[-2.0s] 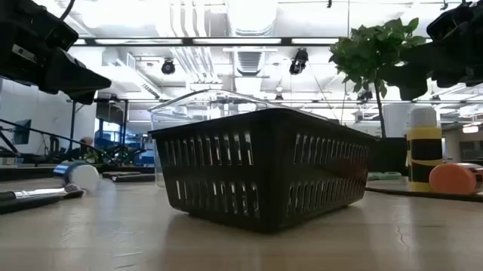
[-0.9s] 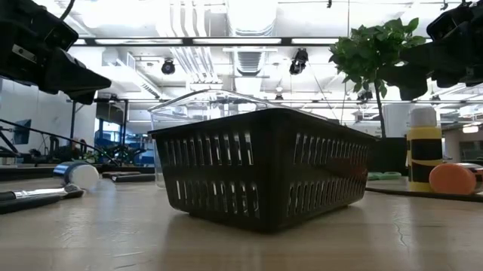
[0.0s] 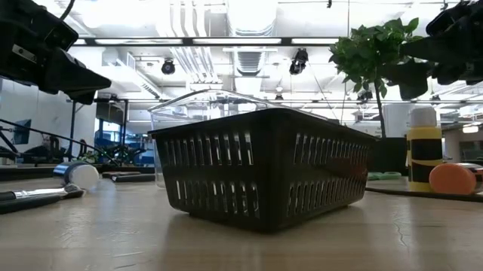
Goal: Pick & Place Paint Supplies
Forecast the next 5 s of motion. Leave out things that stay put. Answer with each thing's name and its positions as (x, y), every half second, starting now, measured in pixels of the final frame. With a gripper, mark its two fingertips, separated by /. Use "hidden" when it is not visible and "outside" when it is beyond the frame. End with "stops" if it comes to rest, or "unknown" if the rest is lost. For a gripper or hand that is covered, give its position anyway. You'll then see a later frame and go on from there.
robot's left gripper: (109, 85)/(109, 85) (109, 85)/(109, 85) (109, 85)/(109, 85) (109, 85)/(109, 85) (117, 42)/(117, 42) (112, 7)/(112, 7) (113, 5)/(113, 5) outside outside outside outside
robot's right gripper: (397, 52)/(376, 72) (410, 26)/(381, 46) outside/(383, 24) (398, 15)/(373, 42) outside/(370, 21) outside/(368, 14) (376, 3)/(363, 26) (370, 9)/(364, 30) outside/(353, 13) (344, 15)/(345, 33) (412, 61)/(399, 68)

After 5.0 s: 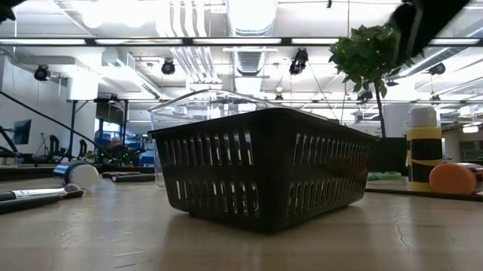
yellow paint bottle with black tape: (425, 150) (425, 150) (425, 150) (425, 150) (424, 150) (423, 151) (423, 151) (422, 151) (413, 149) (390, 121) (347, 63)
robot's right gripper: (412, 61)/(399, 68) (428, 84)/(413, 83) (426, 65)/(409, 80) (429, 98)/(407, 103) (429, 115)/(406, 118) (428, 115)/(406, 120) (427, 116)/(406, 121) (426, 125)/(406, 128) (413, 127)/(406, 127) (402, 111)/(395, 113) (355, 28)/(348, 39)

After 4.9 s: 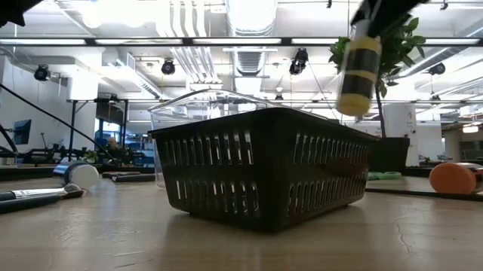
yellow paint bottle with black tape: (360, 69) (297, 39) (256, 62) (279, 77) (298, 91) (301, 101) (300, 112) (293, 123) (290, 132) (290, 137) (289, 141)
robot's right gripper: (367, 39)/(360, 49) (303, 2)/(296, 15) (266, 15)/(263, 26) (277, 35)/(277, 45) (301, 53)/(303, 62) (305, 66)/(307, 75) (300, 84)/(302, 91) (290, 81)/(292, 88) (291, 92)/(294, 98) (289, 95)/(291, 101) (289, 109)/(290, 115)

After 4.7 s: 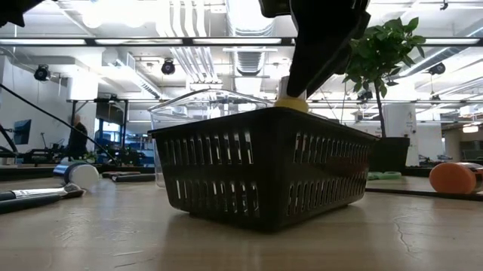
orange paint bottle with black tape: (461, 178) (461, 178) (461, 178) (461, 178) (461, 178) (461, 178) (461, 178) (458, 178) (448, 178) (442, 178) (451, 178)
robot's right gripper: (290, 96)/(292, 103) (289, 106)/(290, 112) (292, 107)/(294, 112) (289, 104)/(292, 114) (292, 97)/(295, 108) (363, 111)/(355, 114) (457, 119)/(442, 107) outside/(463, 145) (434, 176)/(422, 160) (433, 137)/(427, 129) outside

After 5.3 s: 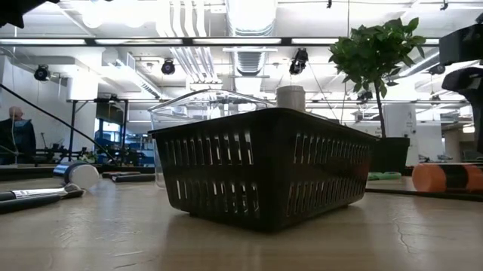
orange paint bottle with black tape: (457, 178) (456, 179) (455, 179) (453, 171) (411, 41) hidden hidden hidden hidden hidden hidden
robot's right gripper: outside outside outside/(481, 186) outside (430, 70)/(416, 79) outside outside outside outside outside outside

